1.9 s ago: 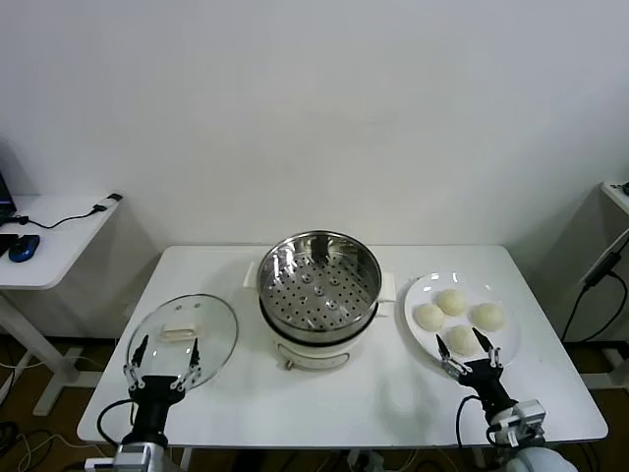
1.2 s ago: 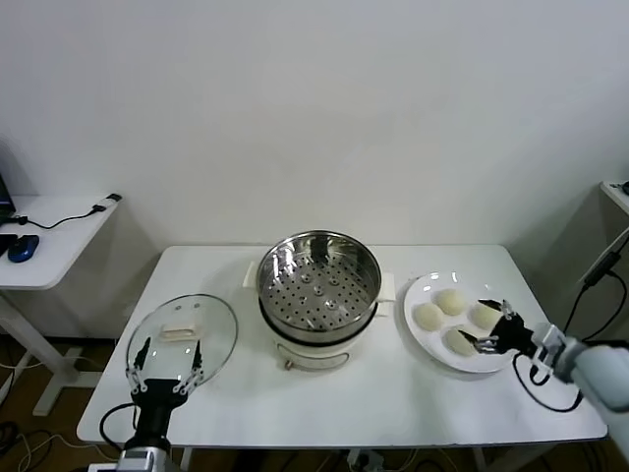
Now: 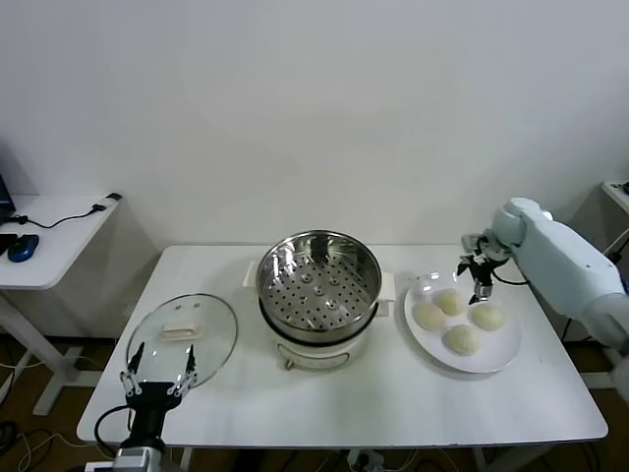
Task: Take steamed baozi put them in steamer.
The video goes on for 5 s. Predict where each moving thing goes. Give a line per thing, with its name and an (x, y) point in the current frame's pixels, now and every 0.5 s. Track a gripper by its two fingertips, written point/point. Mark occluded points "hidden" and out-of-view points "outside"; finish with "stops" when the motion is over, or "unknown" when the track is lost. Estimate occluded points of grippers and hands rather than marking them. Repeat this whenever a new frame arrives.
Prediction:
white steamed baozi: (451, 302) (451, 302) (450, 302) (449, 297) (439, 278) (380, 257) (322, 236) (321, 248) (320, 260) stops
robot's left gripper: (142, 344)/(189, 346) (147, 346)/(193, 348) (147, 346)/(194, 348) (147, 347)/(194, 349) (146, 347)/(193, 350) (146, 349)/(194, 352) (149, 346)/(196, 350) (150, 347)/(197, 351) (157, 344)/(203, 348) stops
robot's right gripper: (459, 279)/(469, 308) (451, 286)/(461, 314) (452, 289)/(459, 314) (452, 289)/(458, 308) (436, 244)/(447, 262) (351, 205)/(373, 215) (311, 237)/(335, 241) (311, 259)/(333, 261) (307, 257)/(340, 261) (317, 217)/(349, 234) (398, 217)/(413, 249)

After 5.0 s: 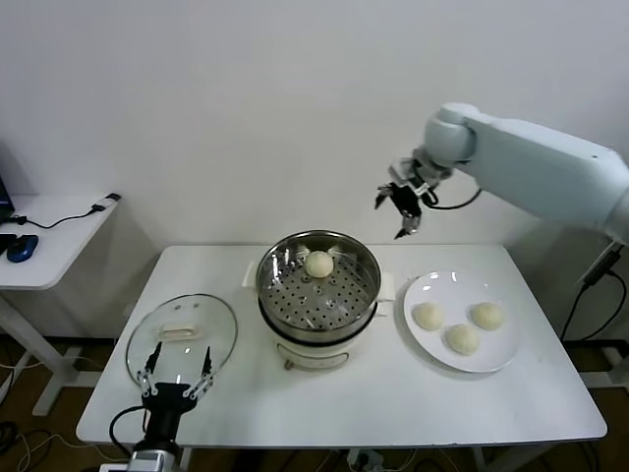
white steamed baozi: (429, 317) (429, 317) (429, 317) (426, 317) (425, 315) (426, 303) (397, 259) (356, 233) (327, 257) (298, 281) (287, 292)
robot's left gripper: (159, 343)/(206, 347) (156, 348)/(203, 351) (153, 354)/(200, 357) (157, 357)/(203, 360) (157, 359)/(203, 362) (156, 363)/(203, 366) (159, 362)/(205, 365) (159, 362)/(205, 367) (156, 368)/(203, 372) stops
robot's right gripper: (398, 217)/(413, 249) (430, 275)/(438, 306) (433, 300)/(440, 329) (432, 300)/(438, 329) (430, 305)/(435, 328) (430, 297)/(434, 317) (405, 229)/(408, 250) (334, 225)/(336, 247) (297, 262)/(299, 284) (291, 279)/(295, 304) (295, 267)/(300, 298)

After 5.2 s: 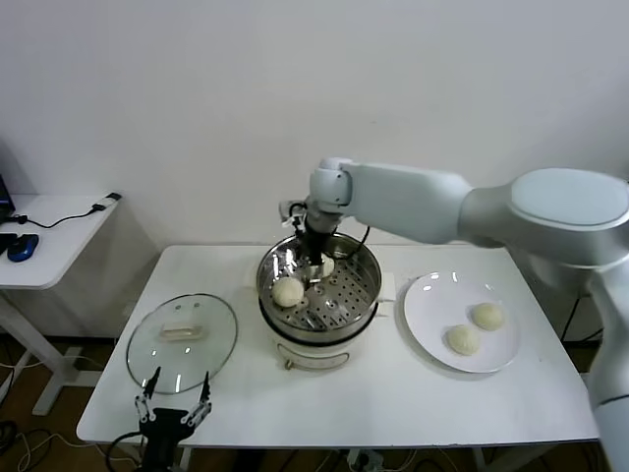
white steamed baozi: (463, 339) (463, 339) (463, 339) (463, 339) (462, 339) (462, 338) (461, 328) (429, 275) (368, 245) (323, 280) (316, 317)
robot's left gripper: (158, 368)/(205, 373) (157, 369)/(203, 373) (150, 370)/(198, 374) (149, 371)/(197, 375) (150, 374)/(197, 378) (151, 374)/(198, 378) (152, 375)/(198, 379) (151, 378)/(198, 382) stops
robot's right gripper: (308, 252)/(315, 283) (383, 240)/(393, 274) (452, 287)/(461, 322) (466, 314)/(474, 348) (459, 322)/(466, 355) (462, 327)/(467, 351) (462, 322)/(467, 345) (423, 254)/(441, 272) (342, 234)/(369, 242) (304, 294)/(331, 295) (302, 322)/(333, 322)

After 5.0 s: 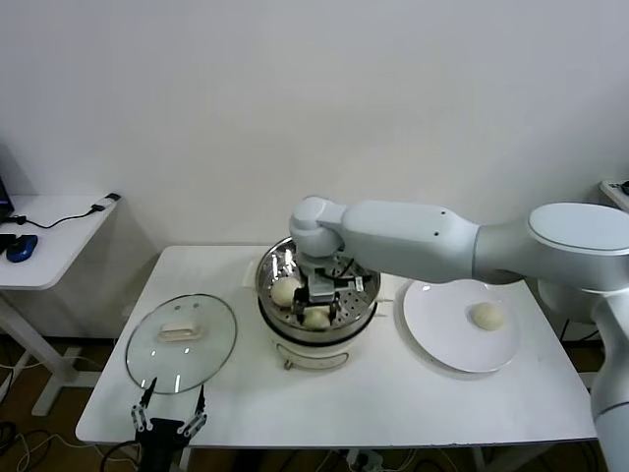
white steamed baozi: (487, 316) (487, 316) (487, 316) (487, 316) (487, 316) (488, 315) (488, 314) (488, 312) (461, 281) (413, 240) (359, 243)
robot's left gripper: (155, 379)/(200, 385) (156, 380)/(202, 386) (161, 375)/(207, 382) (161, 368)/(207, 374) (159, 376)/(205, 382) (158, 380)/(204, 386) (161, 380)/(207, 386) (161, 381)/(206, 388) (162, 382)/(208, 389) (171, 376)/(217, 383) (176, 372)/(221, 381)
robot's right gripper: (302, 322)/(333, 322) (299, 308)/(339, 310) (348, 236)/(377, 261) (447, 255)/(458, 288) (490, 291)/(498, 323) (494, 299)/(500, 330) (490, 301)/(494, 330) (490, 304)/(493, 325) (476, 281)/(478, 301) (409, 222)/(411, 242) (355, 229)/(358, 250)

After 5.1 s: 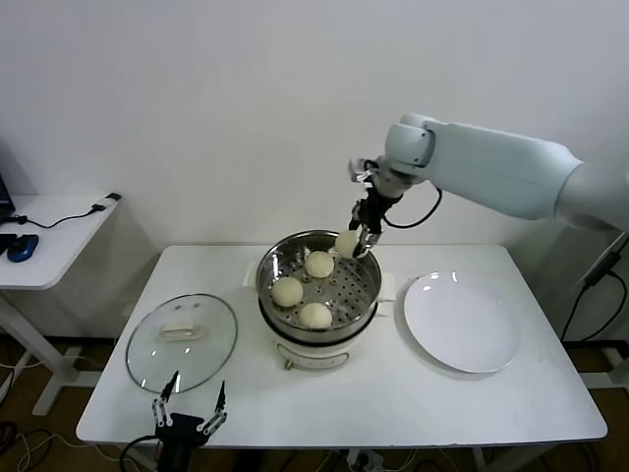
white steamed baozi: (348, 244) (350, 274) (351, 282) stops
robot's left gripper: (176, 373)/(221, 382) (174, 373)/(219, 382) (173, 374)/(218, 383) (173, 373)/(218, 381) (166, 369)/(211, 376) (160, 354)/(206, 362) (151, 332)/(192, 350) (179, 319)/(191, 346) (175, 312)/(179, 337) (168, 300)/(172, 324) (171, 303)/(175, 317)
robot's right gripper: (353, 237)/(357, 257) (351, 267)/(356, 288) (353, 270)/(359, 299) (349, 251)/(354, 282) (349, 206)/(347, 240) (379, 191)/(359, 221) (418, 222)/(390, 242) (463, 268)/(431, 279) (486, 292)/(451, 301) (492, 301)/(457, 310) (498, 305)/(463, 314)

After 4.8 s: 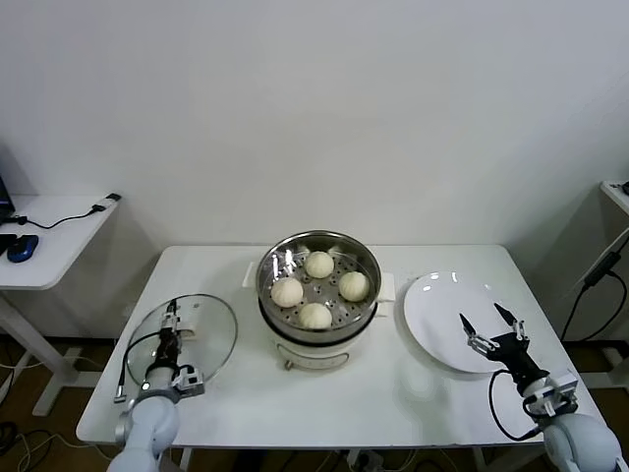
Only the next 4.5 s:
glass lid with white handle: (182, 343) (175, 340) (155, 321) (144, 281) (220, 269) (283, 267) (312, 276) (319, 280) stops
robot's left gripper: (170, 300)/(175, 321) (170, 305)/(173, 311) (143, 291)/(144, 293) (133, 246)/(134, 249) (202, 230)/(203, 233) (269, 227)/(270, 230) (304, 234)/(304, 237) (313, 242)/(313, 245) (312, 244)/(312, 247) (311, 242)/(312, 253)
robot's right gripper: (496, 304)/(461, 313) (501, 305)/(466, 314) (508, 300)/(472, 309) (508, 296)/(473, 306) (511, 295)/(475, 305) (514, 296)/(479, 306) (519, 299)/(483, 308) (523, 301)/(487, 311) (525, 303)/(489, 313) (527, 304)/(491, 313)

